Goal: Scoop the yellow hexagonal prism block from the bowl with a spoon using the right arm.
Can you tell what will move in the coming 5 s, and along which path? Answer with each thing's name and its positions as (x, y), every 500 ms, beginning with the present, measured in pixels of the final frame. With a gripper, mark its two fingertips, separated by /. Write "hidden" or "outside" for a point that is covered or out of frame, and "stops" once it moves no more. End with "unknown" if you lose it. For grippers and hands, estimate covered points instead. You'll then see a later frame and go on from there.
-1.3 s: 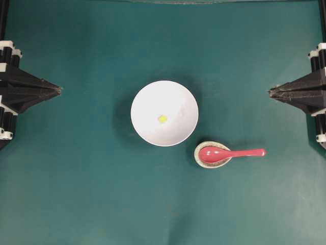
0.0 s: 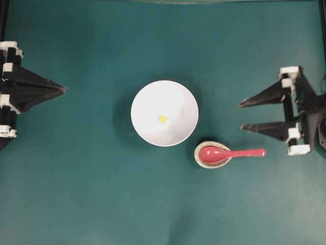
red spoon: (229, 154) (229, 154) (229, 154) (229, 154) (229, 154) (229, 154) (229, 154) (222, 141) (215, 124) (206, 118) (196, 112)
robot's right gripper: (247, 135)/(243, 100) (245, 151)/(241, 120) (241, 167)/(237, 136) (240, 167)/(237, 138) (238, 168)/(236, 141) (238, 165)/(237, 144) (238, 163)/(236, 145) (238, 156)/(236, 137) (224, 135)/(224, 116) (216, 119)/(217, 99) (208, 119)/(208, 100)

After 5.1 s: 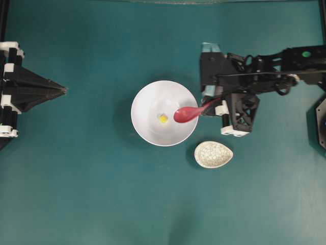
red spoon: (194, 111) (185, 114) (183, 115) (177, 115) (169, 112) (167, 110) (169, 109) (170, 108) (176, 94) (183, 87) (184, 86)
yellow hexagonal block: (162, 119) (162, 119) (160, 118) (155, 116) (147, 113) (145, 110) (147, 109) (148, 108) (152, 92) (161, 85) (163, 84)
robot's right gripper: (207, 119)/(206, 100) (197, 120)/(196, 102) (196, 122)/(195, 104) (187, 121)/(186, 104) (176, 118)/(176, 100) (172, 116)/(172, 98) (175, 116)/(175, 98) (179, 118)/(180, 99) (184, 106)/(186, 86) (194, 98)/(196, 77) (194, 98)/(196, 76)

